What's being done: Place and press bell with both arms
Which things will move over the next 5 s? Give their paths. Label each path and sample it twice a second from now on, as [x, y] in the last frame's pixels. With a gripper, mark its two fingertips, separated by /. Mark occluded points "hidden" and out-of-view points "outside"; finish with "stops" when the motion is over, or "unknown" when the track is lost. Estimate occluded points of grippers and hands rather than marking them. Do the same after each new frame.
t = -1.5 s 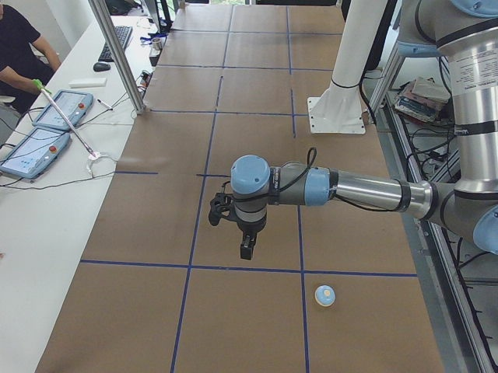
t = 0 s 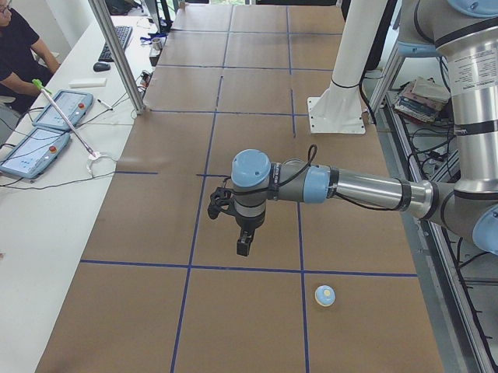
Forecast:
small blue bell: [324, 295] [324, 295] [324, 295] [324, 295] [324, 295] [324, 295] [324, 295] [324, 295] [324, 291] [320, 265] hidden
robot's left gripper: [243, 251]/[252, 226] [250, 254]/[260, 229] [267, 254]/[272, 230] [294, 285]/[296, 259] [308, 296]/[309, 271] [317, 300]/[319, 275] [321, 307]/[325, 282] [321, 308]/[325, 283] [319, 298]/[323, 281] [306, 247]/[308, 232] [277, 182]/[277, 169]

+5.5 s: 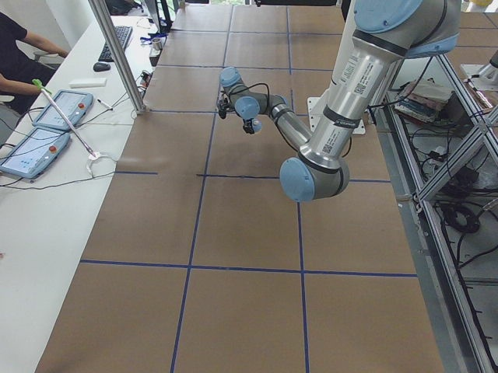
small blue bell: [255, 126] [239, 107] [236, 106] [235, 108] [234, 110] [233, 110] [233, 110] [233, 110] hidden hidden [233, 110]
robot's left gripper: [252, 134]/[252, 123] [237, 113]/[237, 104] [232, 114]/[232, 106] [231, 115]/[231, 106] [227, 108]/[227, 96] [222, 99]/[223, 85] [228, 112]/[228, 95] [234, 138]/[235, 119] [235, 163]/[237, 143] [235, 174]/[238, 154] [235, 174]/[239, 154]
robot's right gripper: [258, 7]/[256, 2] [259, 8]/[256, 4] [259, 9]/[256, 4] [258, 9]/[255, 5] [257, 10]/[254, 5] [248, 18]/[247, 14] [241, 46]/[242, 40] [237, 85]/[241, 77] [232, 96]/[233, 94] [229, 100]/[229, 100] [229, 102]/[229, 102]

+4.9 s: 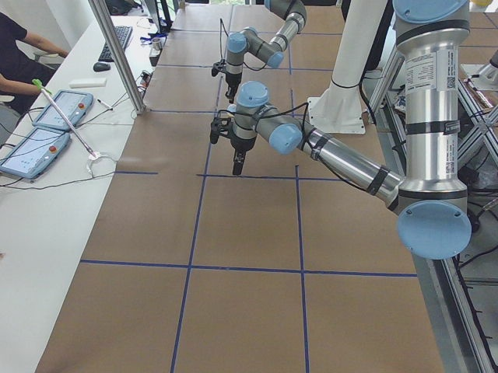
robot's left gripper: [235, 174]/[238, 154] [236, 173]/[239, 153] [236, 172]/[239, 152] [235, 173]/[239, 153] [237, 177]/[241, 157] [239, 201]/[248, 180] [241, 238]/[252, 214] [227, 242]/[238, 216] [221, 246]/[230, 220] stops
robot's right gripper: [229, 101]/[229, 101] [230, 104]/[230, 104] [231, 105]/[231, 105] [231, 87]/[231, 87] [241, 46]/[242, 45] [246, 16]/[247, 12] [254, 0]/outside outside stops

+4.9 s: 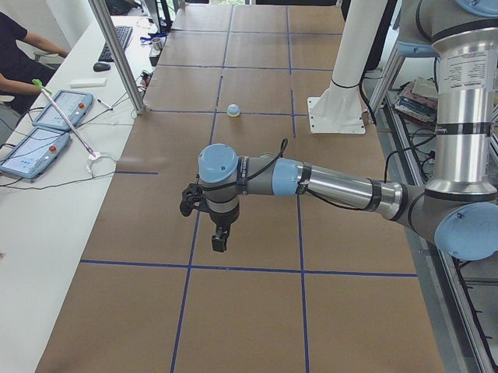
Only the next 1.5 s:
robot's left gripper: [223, 248]/[231, 221] [226, 250]/[235, 223] [233, 258]/[240, 230] [245, 266]/[250, 238]

